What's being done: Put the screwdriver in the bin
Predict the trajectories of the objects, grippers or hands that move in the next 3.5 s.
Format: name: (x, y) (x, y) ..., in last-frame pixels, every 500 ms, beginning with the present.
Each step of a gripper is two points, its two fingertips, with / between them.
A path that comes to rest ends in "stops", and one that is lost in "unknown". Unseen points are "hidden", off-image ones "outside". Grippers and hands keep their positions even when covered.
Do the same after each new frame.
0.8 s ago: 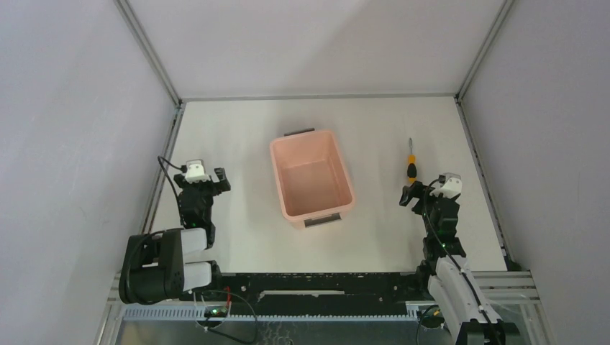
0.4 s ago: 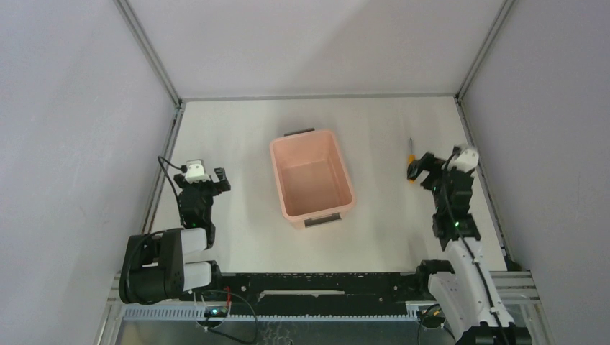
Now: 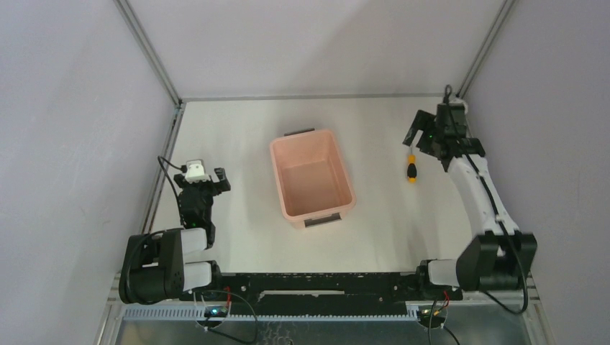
orange and black screwdriver: (412, 162) (412, 162) (415, 158) (360, 146) (327, 165) (317, 185) stops
right gripper: (406, 144)/(422, 151) (398, 168)/(419, 172) (411, 169)/(419, 170) (359, 158)/(367, 157) (325, 176)/(335, 174) (307, 188)/(324, 186) (300, 168)/(323, 167) (368, 144)/(387, 147)

